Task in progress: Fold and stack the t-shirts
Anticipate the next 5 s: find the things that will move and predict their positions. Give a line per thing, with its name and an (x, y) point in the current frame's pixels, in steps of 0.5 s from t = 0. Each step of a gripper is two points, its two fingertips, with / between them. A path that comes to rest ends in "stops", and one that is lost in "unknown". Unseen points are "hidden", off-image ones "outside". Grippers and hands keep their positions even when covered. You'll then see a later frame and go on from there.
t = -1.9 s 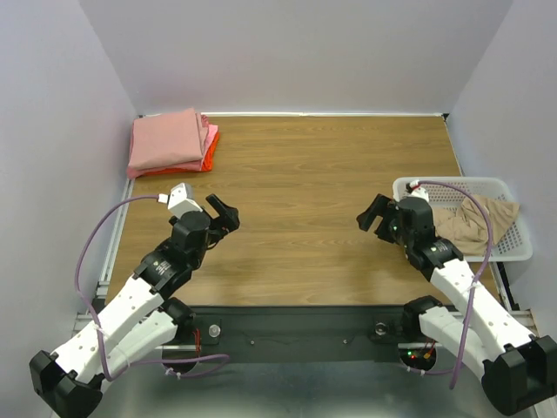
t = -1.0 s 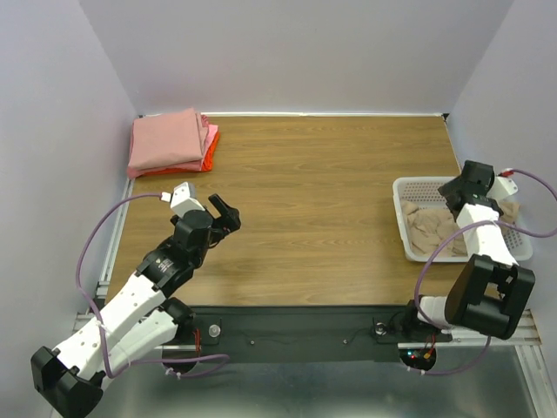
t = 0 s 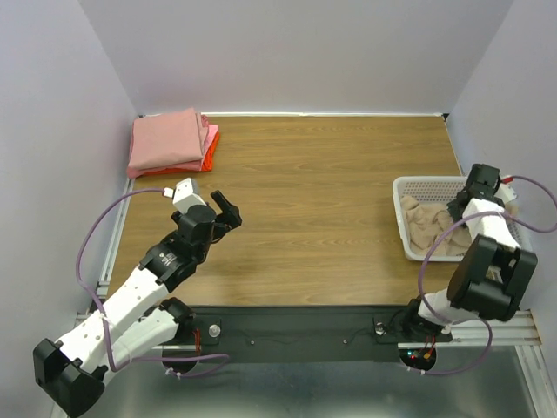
beige t-shirt: (453, 227) (477, 168) (401, 190) (325, 212) (315, 215) (315, 215) (315, 215) (312, 217) (289, 208) (265, 195) (256, 183)
robot's left gripper: (210, 220)/(236, 208) (210, 219)/(236, 207) (210, 219)/(235, 205) (205, 229)/(229, 212) (205, 233)/(229, 214) (219, 206)/(241, 191) (234, 198)/(243, 194) (233, 193)/(233, 193) (221, 201)/(221, 201) (186, 153)/(186, 153) (119, 130)/(119, 130)
robot's right gripper: (456, 216)/(456, 216) (498, 131)/(498, 131) (356, 88)/(356, 88) (343, 161)/(366, 162) (335, 201)/(362, 201) (338, 242)/(364, 245) (342, 258)/(368, 263) (339, 271)/(367, 276) (355, 276)/(355, 276) (359, 174)/(359, 174) (401, 120)/(401, 120)

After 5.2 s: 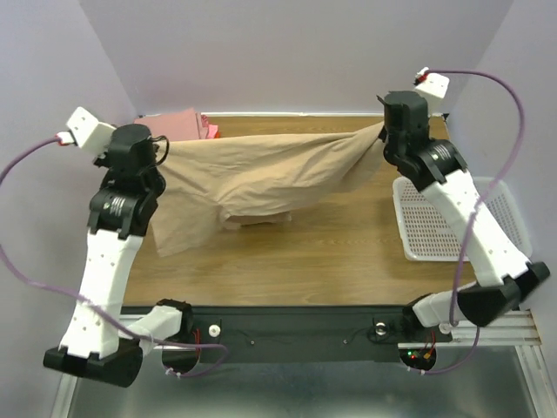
beige t-shirt: (252, 180) (272, 192) (275, 183) (276, 180) (276, 180) (276, 180) (276, 181) (273, 183) (270, 187) (270, 187) (264, 187)
robot's left gripper: (132, 143)/(132, 143) (175, 174)/(175, 174) (180, 158)/(181, 157) (174, 188)/(195, 166) (184, 243)/(204, 222) (191, 241)/(207, 226) (196, 229)/(197, 227) (191, 234)/(191, 234) (184, 239)/(184, 239) (184, 239)/(184, 239) (181, 217)/(181, 217)
robot's right gripper: (398, 122)/(398, 123) (375, 146)/(375, 146) (361, 120)/(364, 121) (349, 138)/(376, 143) (342, 180)/(369, 186) (348, 184)/(375, 191) (353, 182)/(380, 190) (351, 188)/(378, 195) (349, 186)/(371, 194) (354, 190)/(369, 196) (362, 186)/(362, 186)

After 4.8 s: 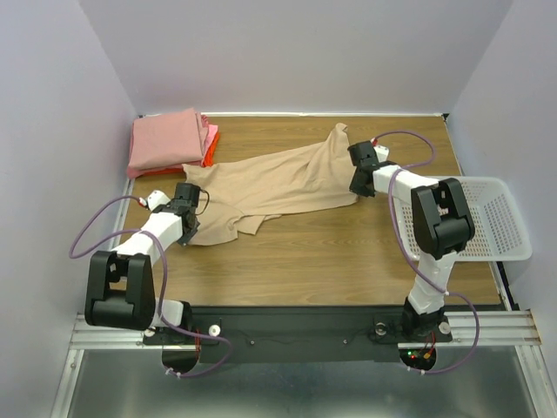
beige t-shirt: (269, 187) (258, 187) (248, 181) (259, 227) (274, 246) (283, 231) (286, 224) (291, 233) (292, 236) stops
robot's left gripper: (184, 237)/(184, 237) (161, 171)/(161, 171) (46, 147)/(46, 147) (36, 153)/(36, 153) (184, 116)/(184, 116) (205, 132)/(205, 132) (204, 155)/(204, 155) (203, 185)/(203, 185) (207, 219)/(207, 219) (205, 229)/(205, 229) (202, 251)/(216, 234)
robot's right gripper: (360, 192)/(361, 192) (383, 141)/(383, 141) (448, 109)/(448, 109) (467, 135)/(467, 135) (383, 150)/(383, 150) (362, 149)/(362, 149) (365, 140)/(365, 140) (368, 149)/(368, 149) (372, 151)/(372, 151) (374, 154)/(374, 154) (373, 164)/(383, 165)

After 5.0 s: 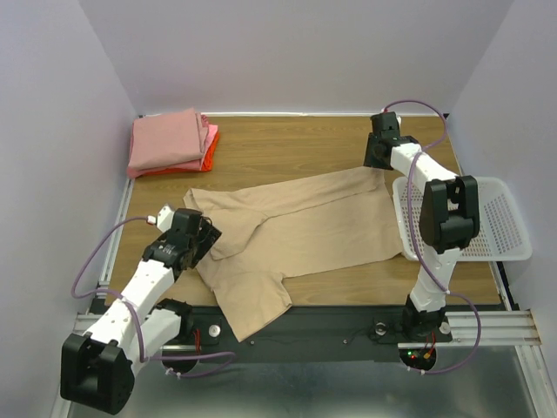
beige t-shirt: (292, 239) (292, 239) (292, 238) (292, 221) (292, 211) stops
robot's left gripper: (201, 252)/(217, 233) (204, 228)/(223, 207) (209, 211)/(229, 193) (215, 181)/(236, 166) (219, 167)/(241, 155) (223, 155)/(250, 143) (209, 258)/(235, 242) (218, 280)/(243, 263) (223, 283)/(243, 270) (235, 275)/(235, 275) (218, 259)/(218, 259)
robot's right gripper: (372, 163)/(384, 165) (349, 153)/(375, 156) (339, 160)/(364, 164) (359, 155)/(382, 164) (362, 149)/(385, 159) (356, 141)/(383, 148) (340, 209)/(368, 214) (349, 208)/(377, 217) (354, 207)/(382, 217) (355, 213)/(383, 223) (356, 223)/(384, 234)

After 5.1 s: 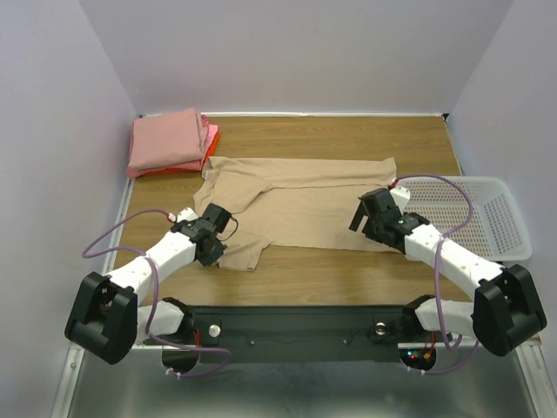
beige t-shirt: (292, 208) (291, 210) (291, 210) (291, 210) (291, 209) (291, 208) (291, 199) (292, 194) stops
white perforated plastic basket: (462, 219) (473, 221) (476, 221) (478, 221) (471, 220) (463, 219) stops
robot's left gripper: (215, 257)/(215, 257) (207, 254)/(207, 254) (210, 254)/(210, 254) (210, 253)/(210, 253) (211, 252)/(211, 252) (217, 240)/(217, 240) (223, 217)/(223, 217) (216, 194)/(216, 194) (213, 183)/(217, 179) (211, 188)/(233, 172) (227, 207)/(249, 193)
robot's right gripper: (357, 224)/(385, 236) (367, 231)/(393, 247) (364, 238)/(389, 254) (368, 244)/(389, 259) (383, 253)/(383, 253) (379, 235)/(379, 235) (379, 214)/(379, 214) (380, 196)/(380, 196) (380, 190)/(383, 192) (351, 179)/(378, 188) (332, 192)/(357, 199)

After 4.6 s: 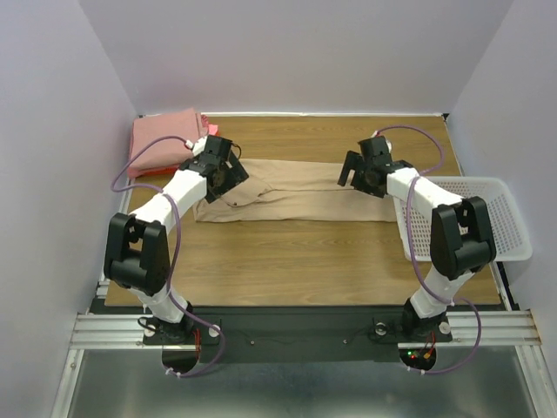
beige t-shirt: (292, 191) (292, 191) (292, 191) (292, 191) (292, 191) (292, 191) (292, 191) (292, 190) (293, 192) (292, 203) (282, 206)
robot's left gripper: (219, 195)/(242, 179) (231, 208)/(248, 197) (241, 206)/(241, 206) (241, 193)/(241, 193) (247, 172)/(247, 172) (259, 168)/(259, 168) (244, 170)/(270, 166) (233, 185)/(258, 176) (248, 160)/(272, 151) (279, 142)/(301, 133) (290, 139)/(308, 127)
robot's right gripper: (342, 183)/(368, 191) (332, 192)/(357, 199) (334, 199)/(359, 206) (334, 199)/(359, 206) (334, 198)/(359, 206) (335, 198)/(360, 206) (335, 196)/(360, 203) (339, 169)/(364, 177) (334, 182)/(358, 191) (287, 245)/(312, 249) (285, 275)/(311, 276)

